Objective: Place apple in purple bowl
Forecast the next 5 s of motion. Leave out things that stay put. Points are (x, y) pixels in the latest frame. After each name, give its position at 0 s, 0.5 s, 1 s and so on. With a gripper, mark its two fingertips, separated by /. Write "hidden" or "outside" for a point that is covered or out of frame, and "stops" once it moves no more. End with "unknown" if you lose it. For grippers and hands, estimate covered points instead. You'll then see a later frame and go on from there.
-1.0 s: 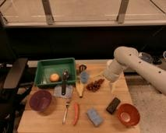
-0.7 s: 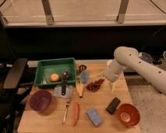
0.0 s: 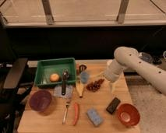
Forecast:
robot's right gripper: (109, 93)/(94, 80) (109, 93)/(94, 80) (109, 93)/(94, 80) (106, 90)/(90, 78) (88, 83)/(70, 75) (80, 81)/(62, 74) (79, 79)/(61, 72) (72, 71)/(56, 62) (63, 69)/(48, 60) (61, 69)/(46, 59) (56, 74)/(40, 65)

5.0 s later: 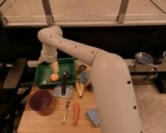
yellow-red apple: (55, 78) (55, 78) (55, 78) (55, 78) (55, 78) (54, 78) (53, 77) (52, 75) (50, 77) (47, 91) (44, 97)
robot's right gripper: (56, 74)/(40, 65) (54, 75)/(39, 67) (55, 76)/(41, 66) (55, 77)/(42, 67) (57, 77)/(45, 68) (59, 81)/(47, 72) (57, 81)/(50, 76) (53, 76)/(52, 75) (50, 77)/(49, 76) (51, 91)/(42, 89) (54, 98)/(34, 95)

